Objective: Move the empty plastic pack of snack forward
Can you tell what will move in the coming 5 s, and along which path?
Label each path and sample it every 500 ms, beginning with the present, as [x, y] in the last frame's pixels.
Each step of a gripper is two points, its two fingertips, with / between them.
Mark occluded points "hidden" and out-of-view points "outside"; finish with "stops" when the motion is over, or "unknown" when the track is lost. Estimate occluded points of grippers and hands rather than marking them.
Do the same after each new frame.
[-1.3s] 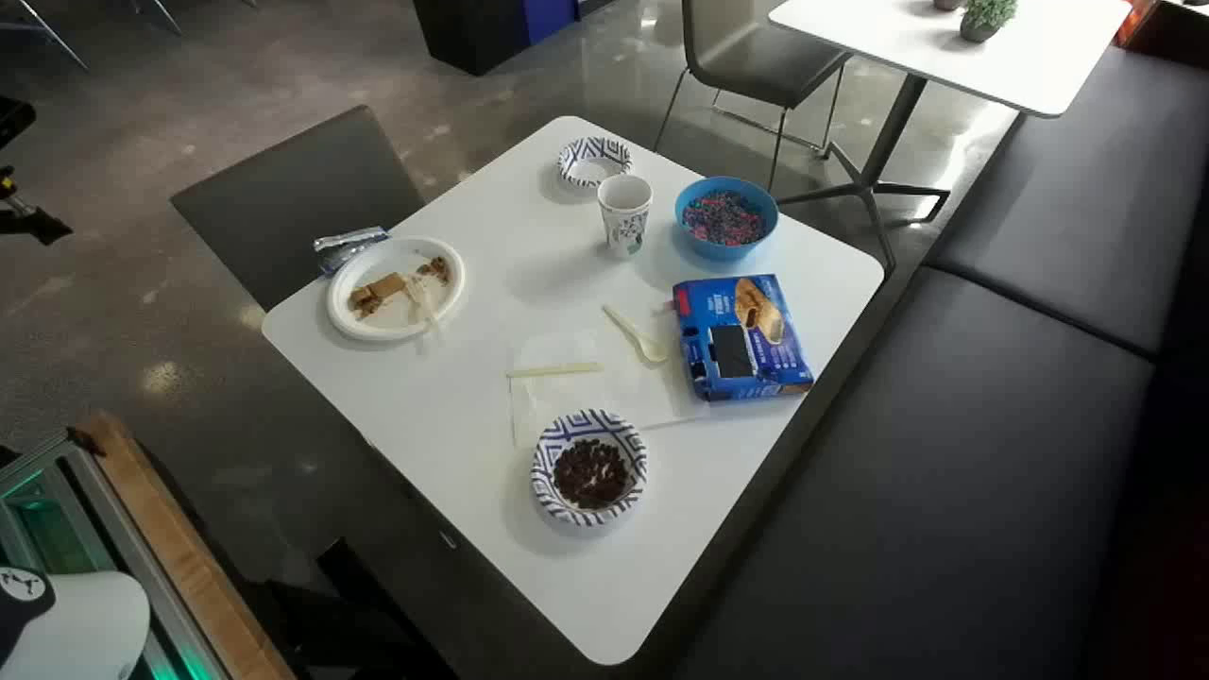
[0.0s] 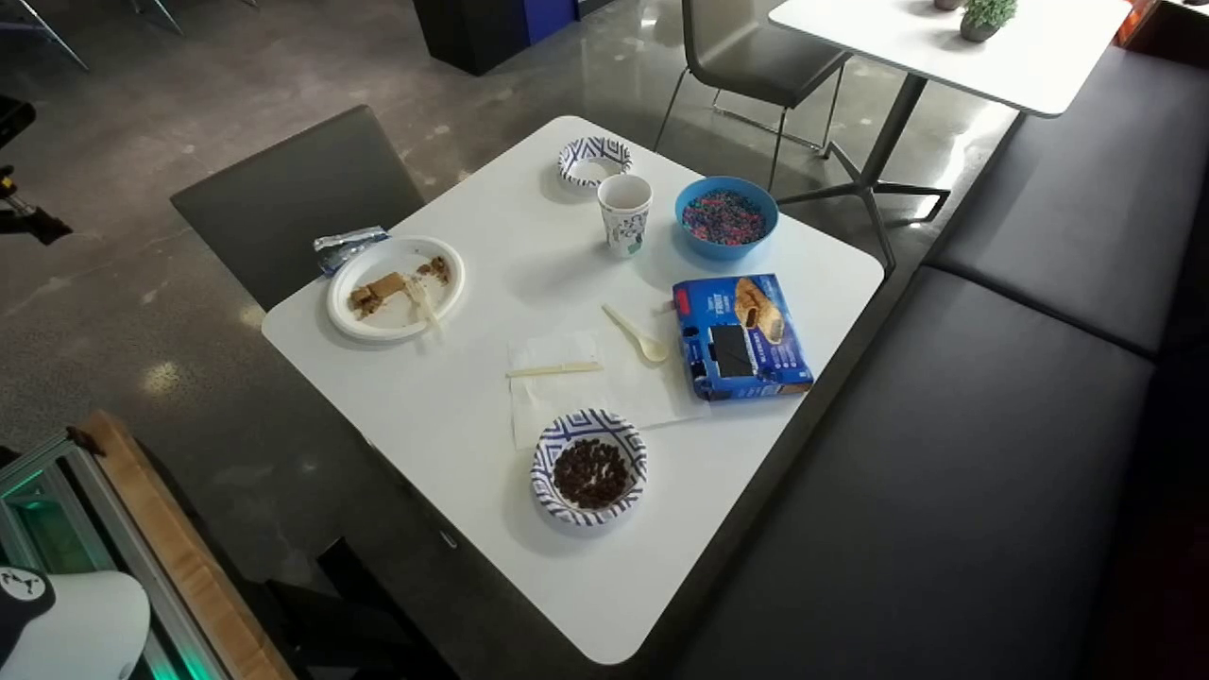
gripper: outside outside [53, 51]/[62, 40] [166, 108]/[178, 86] [237, 161]/[250, 138] [279, 192]/[292, 172] [285, 195]/[298, 176] [303, 199]/[311, 181] [327, 221]/[337, 209] [341, 234]/[350, 226] [354, 245]/[361, 242]

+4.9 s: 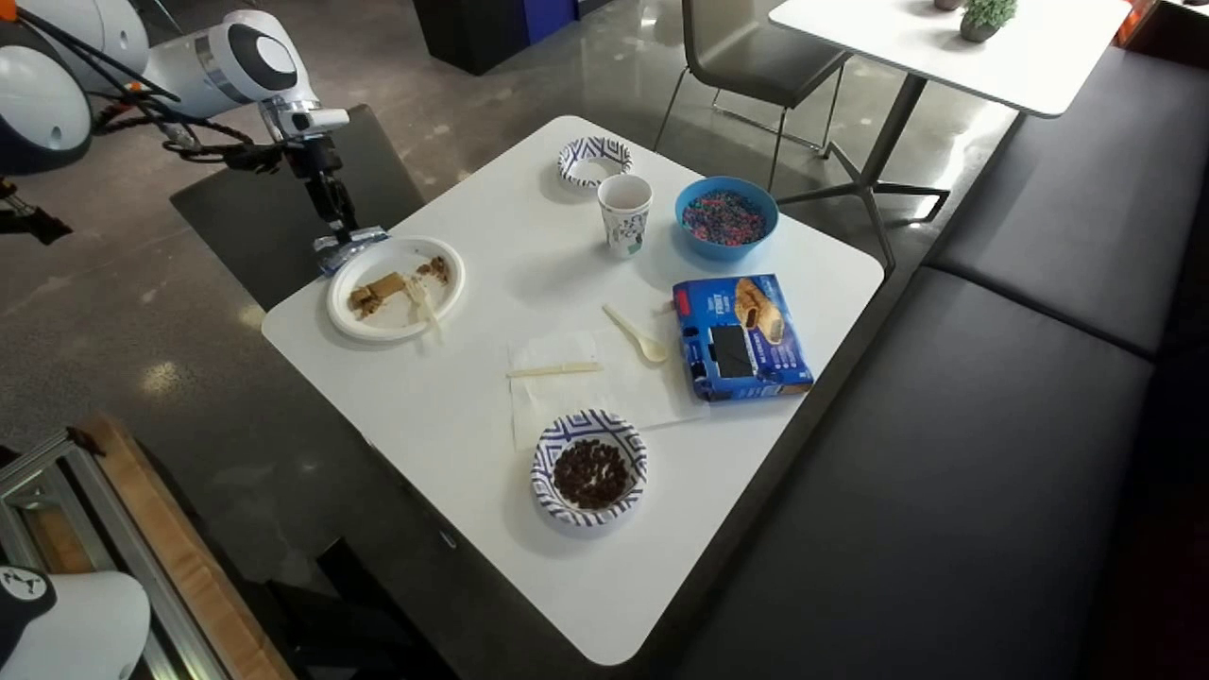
blue and silver snack wrapper: [350, 249] [348, 244] [350, 219] [397, 205] [447, 196] [487, 193] [525, 191] [532, 176] [539, 161] [525, 174] [508, 191]
gripper: [348, 241]/[358, 237] [360, 246]/[363, 244] [360, 218]/[360, 218] [404, 193]/[404, 193] [456, 197]/[456, 197] [483, 200]/[483, 200] [528, 193]/[529, 193] [552, 211]/[554, 210] [523, 184]/[546, 168] [474, 152]/[507, 122] [468, 196]/[505, 168]

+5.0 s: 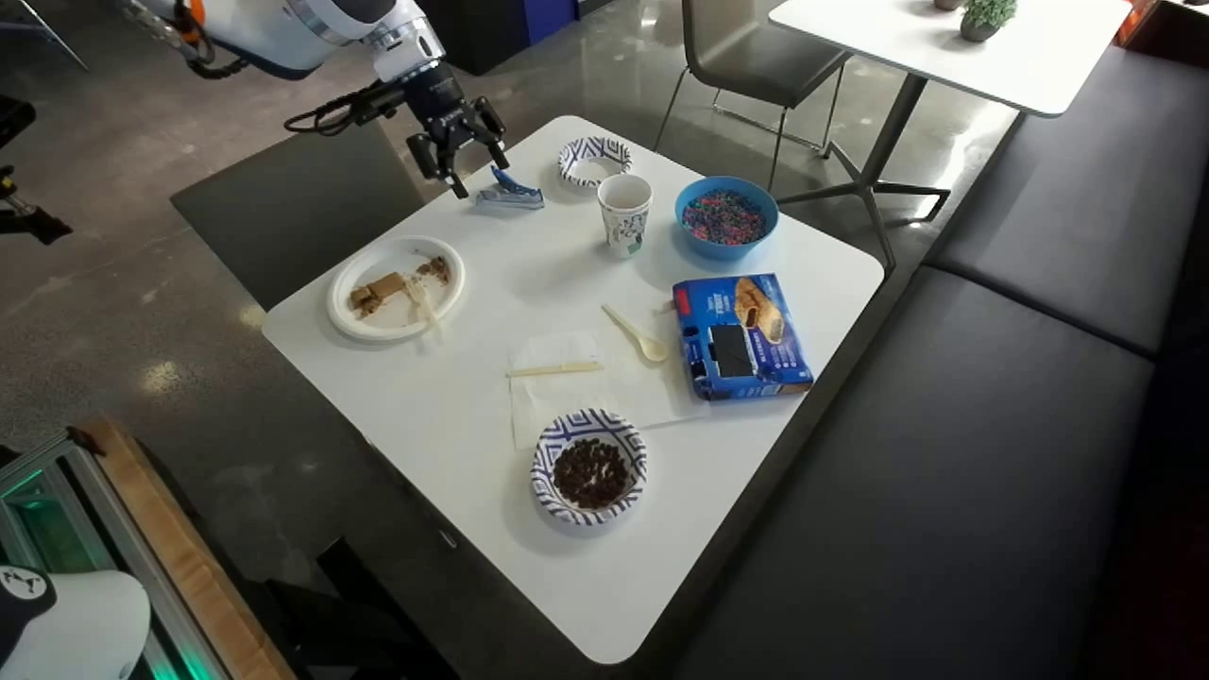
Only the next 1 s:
gripper: [468, 196]/[505, 168] [385, 177]/[411, 147] [373, 210]/[387, 173]

